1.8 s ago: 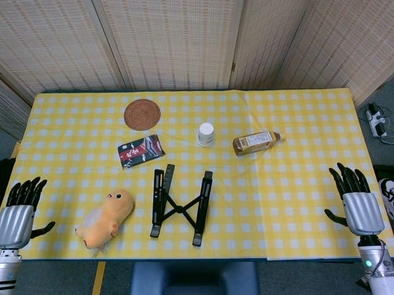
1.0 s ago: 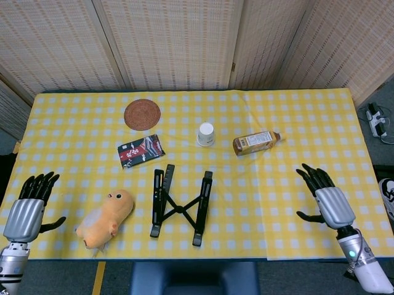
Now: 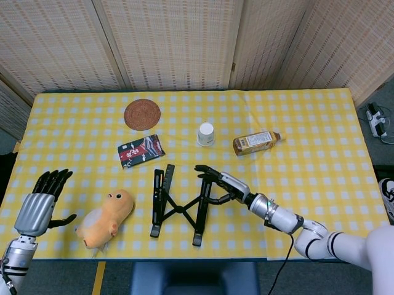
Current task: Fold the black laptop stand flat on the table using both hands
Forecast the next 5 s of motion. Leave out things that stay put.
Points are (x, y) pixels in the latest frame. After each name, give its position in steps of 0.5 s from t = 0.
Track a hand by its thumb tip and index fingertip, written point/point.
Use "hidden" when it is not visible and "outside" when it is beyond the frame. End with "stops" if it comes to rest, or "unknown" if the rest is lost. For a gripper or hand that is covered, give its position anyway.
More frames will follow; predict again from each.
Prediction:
black folding laptop stand: (180, 205) (178, 205) (177, 208) (177, 210) stops
left robot hand: (76, 215)/(72, 172) (95, 214)/(95, 168) (117, 229)/(129, 183) (125, 236)/(139, 193) (135, 239)/(147, 208) (142, 234)/(148, 220) (145, 229)/(148, 222) (147, 230)/(149, 223) stops
right robot hand: (205, 199)/(198, 176) (192, 206)/(179, 197) (195, 226)/(179, 218) (199, 243)/(180, 231) (200, 250)/(181, 237) (201, 249)/(182, 236) (202, 247)/(184, 234) (202, 247)/(184, 235) (202, 244)/(185, 232) (195, 239)/(180, 228) (197, 237)/(183, 228)

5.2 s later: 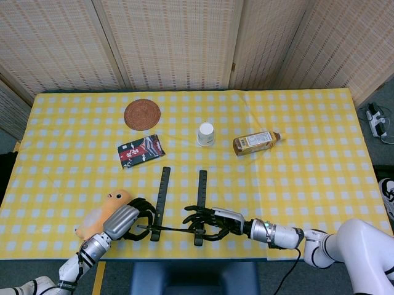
left robot hand: (148, 230)/(150, 226) (149, 231)/(151, 226) (150, 230)/(152, 226) (149, 230)/(151, 226) (148, 229)/(149, 225) (148, 229)/(150, 221) (149, 229)/(152, 215) (148, 232)/(152, 224) (149, 237)/(155, 224) (147, 236)/(153, 223) (147, 235)/(151, 224)
right robot hand: (202, 237)/(188, 230) (205, 243)/(191, 236) (209, 245)/(194, 235) (208, 246)/(192, 222) (198, 241)/(186, 217) (201, 234)/(187, 209) (205, 228)/(192, 203) (208, 237)/(196, 215) (214, 230)/(201, 206) (212, 228)/(204, 208) (211, 228)/(205, 210)

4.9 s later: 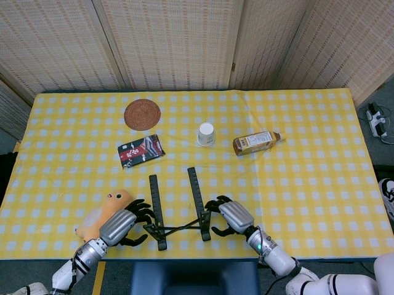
black folding laptop stand: (179, 214) (179, 214) (179, 216) (179, 216) (178, 212) (178, 203) (179, 198) (179, 197) (179, 197) (178, 197) (175, 199)
left robot hand: (147, 235)/(151, 224) (147, 235)/(150, 224) (147, 234)/(149, 229) (144, 234)/(150, 223) (139, 230)/(150, 203) (131, 220)/(140, 188) (131, 216)/(143, 186) (138, 213)/(152, 185) (143, 211)/(158, 184) (147, 209)/(163, 182) (147, 201)/(163, 176)
right robot hand: (212, 228)/(205, 209) (210, 230)/(203, 212) (208, 231)/(203, 217) (207, 232)/(200, 216) (205, 230)/(188, 192) (204, 210)/(193, 171) (209, 197)/(198, 165) (220, 203)/(201, 176) (217, 203)/(195, 180) (206, 205)/(183, 185) (200, 210)/(175, 194)

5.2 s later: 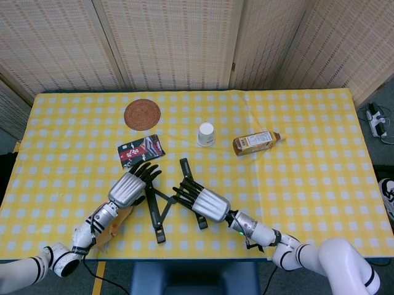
black folding laptop stand: (174, 200) (174, 200) (174, 200) (174, 200) (172, 200) (169, 201) (168, 202) (169, 205) (169, 207) stops
left robot hand: (145, 197)/(161, 171) (146, 192)/(162, 165) (137, 191)/(151, 163) (142, 195)/(156, 165) (142, 195)/(155, 165) (143, 198)/(156, 167) (145, 200)/(158, 169) (150, 202)/(164, 171) (152, 202)/(165, 170) (142, 198)/(154, 163) (133, 195)/(143, 159)
right robot hand: (198, 211)/(173, 197) (200, 208)/(175, 191) (200, 206)/(187, 194) (197, 209)/(185, 198) (193, 211)/(180, 202) (190, 214)/(176, 206) (187, 215)/(173, 208) (182, 217)/(169, 211) (180, 218)/(165, 213) (177, 222)/(158, 218) (177, 225)/(151, 221)

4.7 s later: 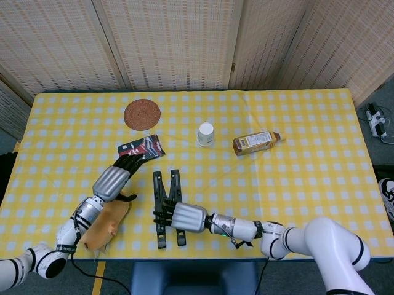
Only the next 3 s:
left robot hand: (137, 196)/(148, 160) (131, 195)/(140, 158) (128, 194)/(135, 157) (127, 193)/(134, 157) (124, 189)/(130, 151) (83, 183)/(82, 144) (48, 210)/(39, 170)
right robot hand: (175, 225)/(153, 221) (177, 226)/(150, 221) (179, 226)/(150, 222) (179, 223)/(154, 220) (172, 217)/(148, 208) (246, 192)/(225, 159) (308, 205)/(307, 163)

